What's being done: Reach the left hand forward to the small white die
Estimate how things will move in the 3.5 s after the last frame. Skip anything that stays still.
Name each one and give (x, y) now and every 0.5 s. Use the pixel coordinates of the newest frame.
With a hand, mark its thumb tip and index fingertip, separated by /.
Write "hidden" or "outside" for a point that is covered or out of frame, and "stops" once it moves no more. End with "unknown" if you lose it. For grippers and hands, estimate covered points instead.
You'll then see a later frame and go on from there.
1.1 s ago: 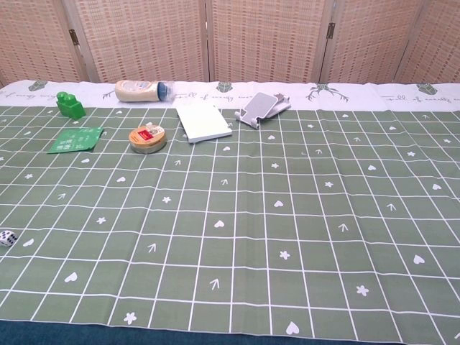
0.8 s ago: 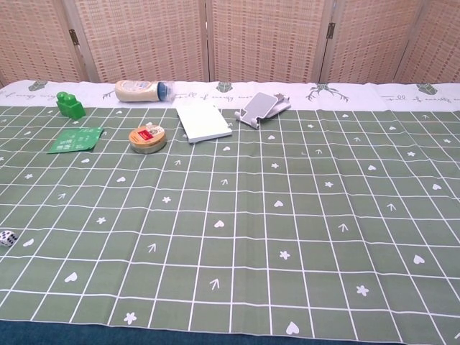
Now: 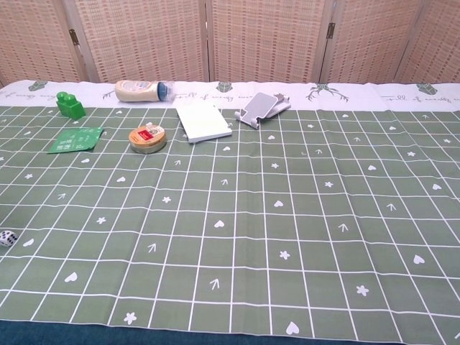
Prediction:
small white die: (7, 238) (7, 238) (7, 238) (7, 238) (8, 235) (20, 218) (63, 172) (76, 206)
black robot hand: outside (0, 201)/(25, 174) (2, 233)/(24, 209) (2, 243)/(16, 225) (3, 242)/(13, 226) (10, 218)/(19, 199) (25, 129)/(45, 84) (14, 106)/(27, 28)

